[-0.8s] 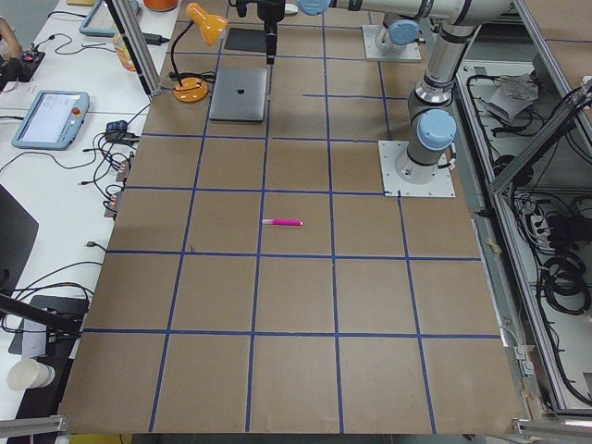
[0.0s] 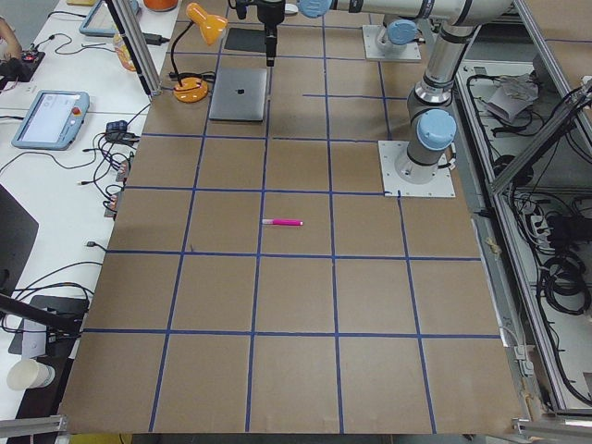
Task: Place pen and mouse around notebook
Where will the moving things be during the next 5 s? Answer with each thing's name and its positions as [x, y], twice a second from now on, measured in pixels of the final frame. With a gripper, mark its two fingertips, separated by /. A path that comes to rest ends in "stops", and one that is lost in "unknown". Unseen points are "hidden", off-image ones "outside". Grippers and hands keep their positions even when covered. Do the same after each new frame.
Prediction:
pink pen: [282, 222] [282, 222] [282, 222] [282, 222] [282, 222] [281, 214] [278, 201] [276, 188] [283, 147] [290, 105] [291, 90]
right gripper: [270, 67]/[270, 62] [273, 120]/[273, 115] [276, 174]/[276, 168] [279, 216]/[279, 208] [283, 227]/[283, 218] [283, 221]/[283, 213] [282, 206]/[281, 199] [280, 191]/[279, 185] [287, 148]/[283, 144] [293, 104]/[289, 102] [294, 89]/[290, 88]

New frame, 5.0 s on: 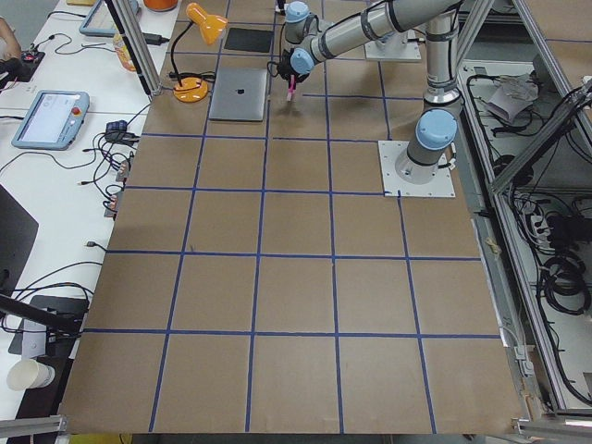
white computer mouse: [287, 8] hidden hidden hidden hidden [252, 18] [250, 24] [248, 31] [246, 37] stops
right gripper: [294, 88]/[290, 87] [294, 74]/[290, 73] [293, 61]/[290, 59] [289, 59]/[287, 56] [285, 59]/[283, 55] [280, 59]/[280, 55] stops
left gripper: [281, 14]/[281, 7] outside outside outside outside [245, 22]/[245, 16] [243, 28]/[243, 21] [240, 34]/[241, 28] [238, 38]/[239, 32] [244, 27]/[245, 21] [250, 16]/[250, 10]

